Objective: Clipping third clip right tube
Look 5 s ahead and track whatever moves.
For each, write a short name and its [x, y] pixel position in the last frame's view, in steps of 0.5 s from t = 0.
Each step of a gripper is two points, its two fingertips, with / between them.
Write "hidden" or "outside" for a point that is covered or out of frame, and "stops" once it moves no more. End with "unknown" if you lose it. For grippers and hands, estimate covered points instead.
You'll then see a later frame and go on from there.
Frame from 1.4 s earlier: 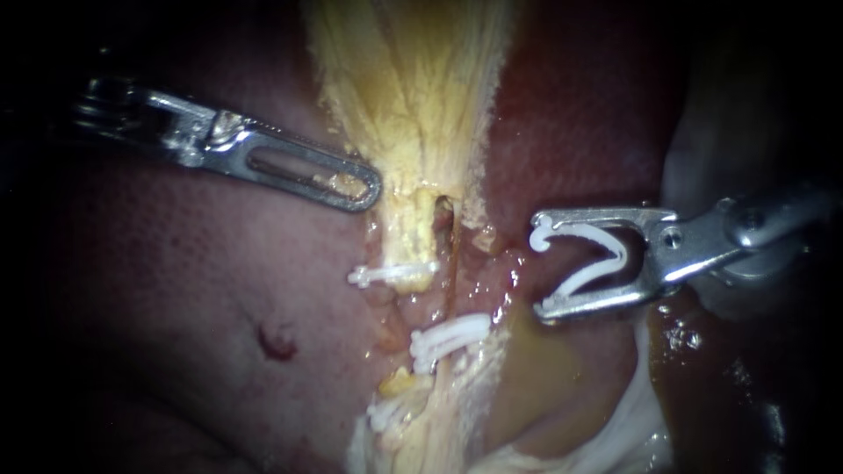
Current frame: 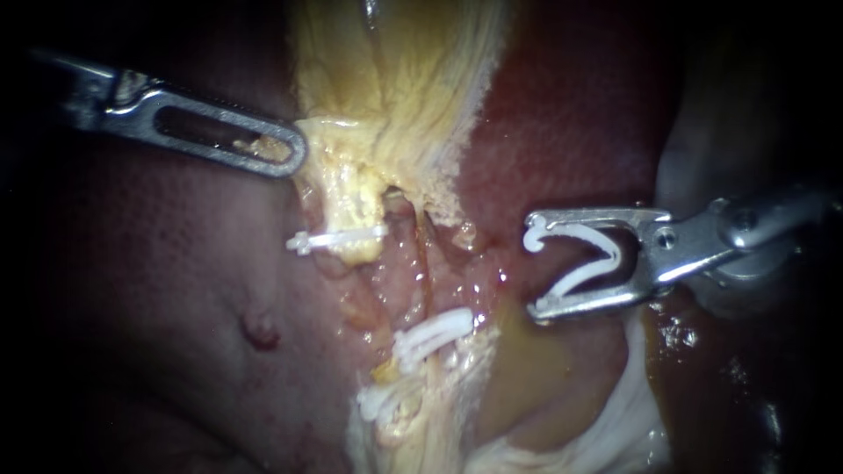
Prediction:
white surgical clip: [576, 261] [546, 271] [505, 272] [471, 262] [452, 258] [440, 258] [434, 261] [429, 270] [427, 274] stops
right gripper: [527, 220]/[529, 313] [500, 229]/[501, 321] [463, 234]/[462, 317] [433, 229]/[430, 305] [411, 225]/[412, 299] [396, 224]/[399, 298] [389, 226]/[393, 301] [383, 235]/[391, 312] [380, 241]/[390, 319] [380, 244]/[394, 323] [374, 246]/[389, 325]

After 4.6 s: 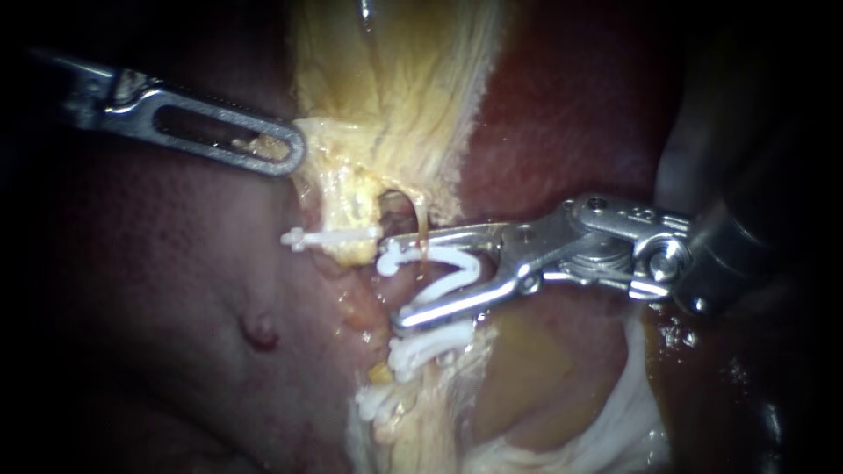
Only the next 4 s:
right gripper: [381, 245]/[395, 324] [373, 246]/[387, 325] [373, 244]/[387, 320] [376, 245]/[389, 318] [377, 254]/[386, 309] [374, 263]/[377, 295] [375, 272]/[378, 292] [377, 279]/[381, 296] [377, 279]/[381, 296]

